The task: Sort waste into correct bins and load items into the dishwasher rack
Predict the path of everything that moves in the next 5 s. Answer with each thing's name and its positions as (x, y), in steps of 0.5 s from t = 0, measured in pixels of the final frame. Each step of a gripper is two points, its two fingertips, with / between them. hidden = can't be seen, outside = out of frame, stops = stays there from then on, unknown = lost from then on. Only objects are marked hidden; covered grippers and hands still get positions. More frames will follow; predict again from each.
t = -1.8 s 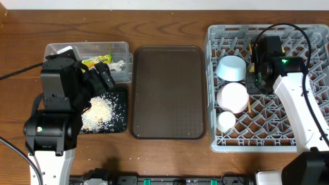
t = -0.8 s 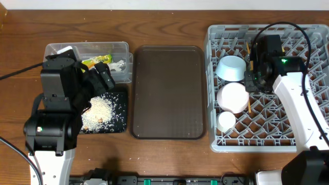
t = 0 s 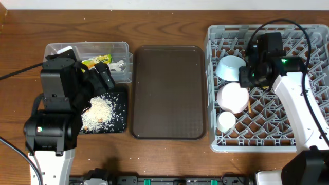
robot's right gripper: (239, 79)/(251, 79) (225, 79)/(250, 78) (225, 79)/(250, 78) (226, 77)/(252, 76) (247, 80)/(281, 74) (253, 117)/(290, 106) (243, 108)/(278, 98) (236, 105)/(267, 96) (231, 106)/(260, 97) (228, 110)/(255, 103) (233, 107)/(261, 103)

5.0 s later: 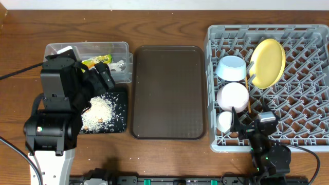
robot's left gripper: (81, 77)/(106, 66) (81, 77)/(106, 66) (81, 77)/(106, 66) (81, 77)/(106, 66) (71, 83)/(99, 73) (65, 108)/(93, 100) (82, 115)/(106, 108) (83, 100)/(106, 98) (92, 103)/(114, 100) (94, 104)/(119, 105) (97, 101)/(122, 105)

